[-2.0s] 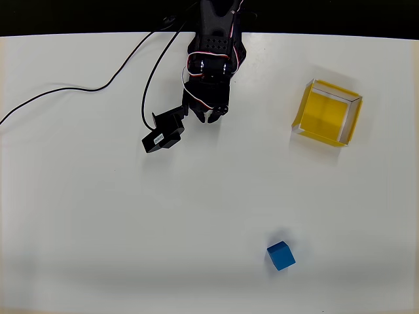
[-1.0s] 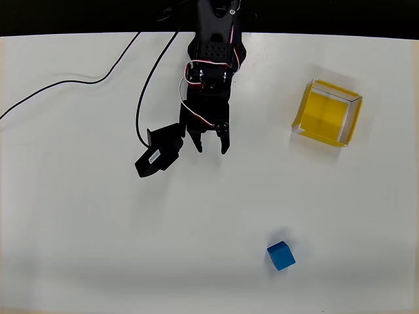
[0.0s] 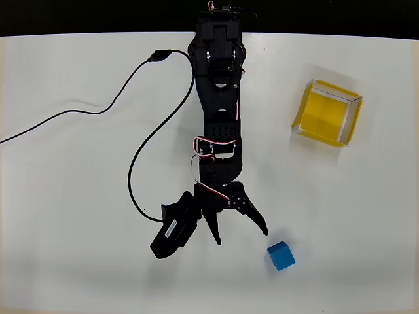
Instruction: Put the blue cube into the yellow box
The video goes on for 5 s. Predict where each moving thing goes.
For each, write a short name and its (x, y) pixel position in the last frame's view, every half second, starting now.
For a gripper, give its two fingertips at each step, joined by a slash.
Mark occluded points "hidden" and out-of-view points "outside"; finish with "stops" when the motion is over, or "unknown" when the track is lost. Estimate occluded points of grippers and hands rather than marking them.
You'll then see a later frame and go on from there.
blue cube: (281, 256) (281, 256) (281, 256) (281, 256) (281, 256) (279, 257) (278, 260) (279, 263) (288, 262) (326, 239) (349, 191)
gripper: (221, 243)/(262, 241) (234, 263)/(274, 259) (244, 272)/(283, 267) (259, 271)/(297, 264) (266, 269)/(303, 261) (270, 271)/(297, 264) (269, 268)/(286, 263) (269, 270)/(285, 264) (276, 281)/(292, 275) (322, 256)/(340, 246) (347, 203)/(364, 190)

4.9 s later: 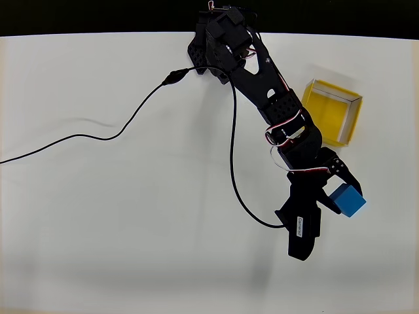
blue cube: (348, 200) (352, 153) (347, 119) (343, 120) (338, 121) (337, 121) (335, 120) stops
gripper: (344, 213)/(360, 202) (349, 157)/(365, 145) (337, 125)/(351, 112) (332, 125)/(345, 112) (326, 125)/(339, 112) (323, 128)/(344, 109) (350, 136)/(360, 122) (298, 179)/(299, 179) (212, 184)/(212, 184) (203, 152)/(203, 152) (208, 133)/(208, 133)

